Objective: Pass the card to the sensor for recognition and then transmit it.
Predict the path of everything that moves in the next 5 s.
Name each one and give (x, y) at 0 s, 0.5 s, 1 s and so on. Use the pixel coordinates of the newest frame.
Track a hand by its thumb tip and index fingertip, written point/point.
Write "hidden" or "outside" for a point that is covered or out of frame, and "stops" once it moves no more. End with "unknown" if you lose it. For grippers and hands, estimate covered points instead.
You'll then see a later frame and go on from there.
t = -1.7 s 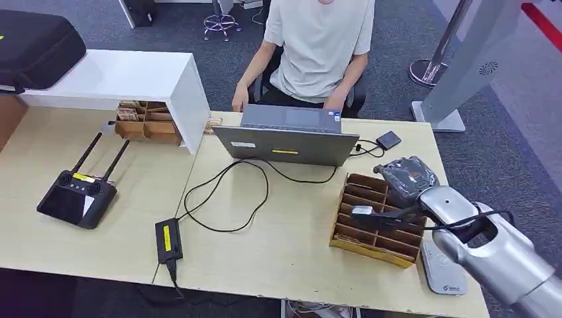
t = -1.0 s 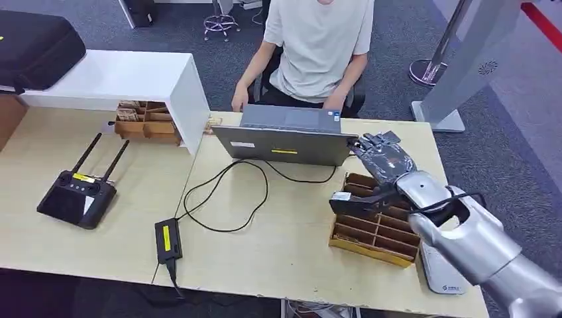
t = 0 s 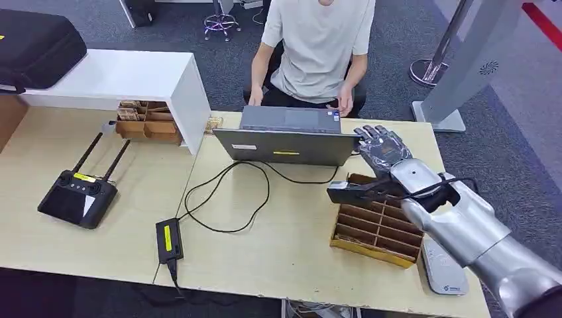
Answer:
wooden slotted organizer: (379, 221) (379, 220) (378, 217) (374, 211) (374, 209) (374, 208) (374, 207) (375, 207) (375, 207) stops
gray laptop: (287, 137) (286, 135) (284, 132) (281, 126) stops
robot hand: (364, 154)/(354, 131) (362, 154)/(352, 137) (361, 154)/(351, 141) (362, 149)/(350, 134) (362, 148)/(350, 133) (364, 145)/(352, 129) (370, 130)/(358, 112) (376, 116)/(363, 96) (380, 107)/(367, 86) stops
human hand on the left: (259, 105)/(253, 111) (255, 105)/(248, 109) (251, 103)/(243, 106) (249, 99)/(242, 102) (252, 100)/(246, 104) (254, 101)/(248, 107) (248, 107)/(242, 113) (243, 112)/(236, 119) (240, 115)/(232, 123) stops
human hand on the right: (336, 108)/(342, 116) (334, 109)/(341, 115) (331, 108)/(338, 114) (330, 103)/(336, 109) (331, 103)/(337, 110) (338, 107)/(343, 117) (363, 135)/(373, 146) (388, 162)/(403, 175) (401, 178)/(420, 191) (396, 176)/(417, 187) (391, 175)/(413, 183)

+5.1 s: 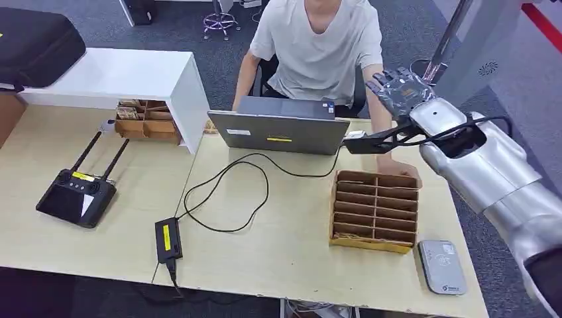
robot hand: (380, 105)/(366, 83) (375, 103)/(359, 82) (372, 103)/(356, 82) (370, 116)/(352, 90) (372, 175)/(349, 128) (375, 176)/(351, 127) (376, 175)/(350, 128) (378, 174)/(349, 129) stops
human hand on the right: (390, 175)/(413, 182) (395, 177)/(414, 189) outside outside (425, 152)/(437, 163) stops

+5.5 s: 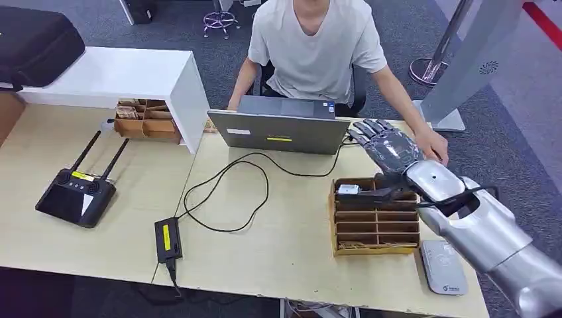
robot hand: (377, 176)/(349, 131) (331, 233)/(318, 190) (332, 231)/(321, 187) (339, 238)/(322, 192) (340, 238)/(322, 192) (341, 237)/(322, 191) (338, 232)/(319, 186) (328, 216)/(309, 173) (315, 205)/(293, 162) (309, 203)/(282, 162) (314, 199)/(286, 158)
human hand on the right: (426, 152)/(438, 163) (423, 152)/(436, 163) (423, 152)/(436, 163) (423, 152)/(436, 163) (423, 152)/(436, 163) (423, 152)/(436, 163) (424, 142)/(436, 154) (376, 114)/(380, 123) (306, 95)/(299, 100) (312, 94)/(305, 99) (313, 93)/(305, 99)

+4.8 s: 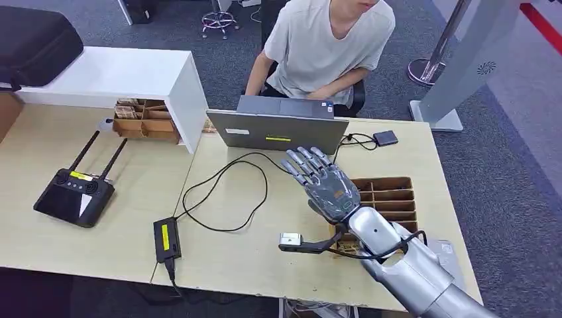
robot hand: (310, 202)/(282, 161) (319, 195)/(292, 155) (323, 194)/(297, 153) (327, 193)/(301, 151) (331, 191)/(306, 149) (335, 190)/(310, 148) (340, 190)/(314, 147) (345, 190)/(319, 148) (348, 191)/(321, 148) (356, 194)/(329, 153) (364, 195)/(336, 156)

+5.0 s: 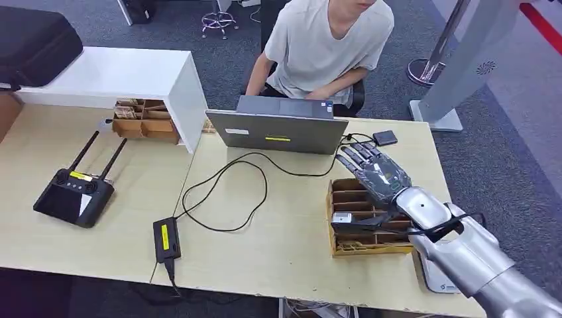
small tan card: (350, 189) (350, 189) (353, 185) (355, 184) (356, 183) (357, 182) (355, 145) (342, 121) (331, 115) (307, 114) (302, 112)
robot hand: (364, 195)/(336, 156) (365, 194)/(338, 159) (363, 187)/(351, 168) (363, 184)/(357, 172) (364, 184)/(358, 172) (364, 183)/(358, 170) (365, 148)/(361, 135) (355, 124)/(350, 112) (343, 119)/(337, 107) (319, 118)/(312, 105) (313, 116)/(303, 101)
human hand on the right: (312, 93)/(304, 99) (312, 93)/(304, 99) (312, 93)/(304, 99) (305, 89)/(299, 97) (321, 77)/(317, 83) (357, 117)/(355, 125) (362, 113)/(359, 121) (360, 100)/(365, 108) (345, 116)/(338, 132) (322, 106)/(310, 125) (305, 107)/(294, 119)

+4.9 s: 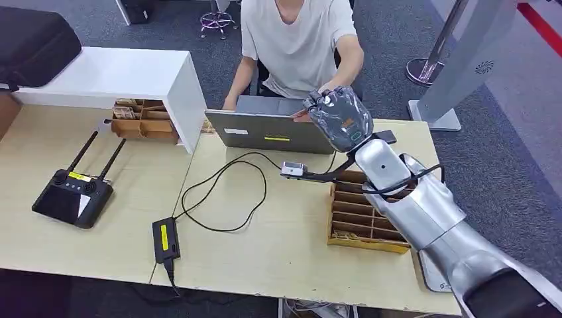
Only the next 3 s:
robot hand: (313, 116)/(306, 104) (311, 116)/(294, 90) (336, 106)/(319, 74) (361, 97)/(344, 59) outside outside outside
human hand on the left: (231, 116)/(220, 123) (231, 116)/(220, 123) (225, 120)/(214, 125) (218, 123)/(207, 128) stops
human hand on the right: (306, 107)/(294, 119) (302, 106)/(292, 115) (267, 109)/(256, 118) (231, 111)/(221, 121) (222, 112)/(211, 121) (220, 112)/(209, 121) (218, 112)/(206, 120)

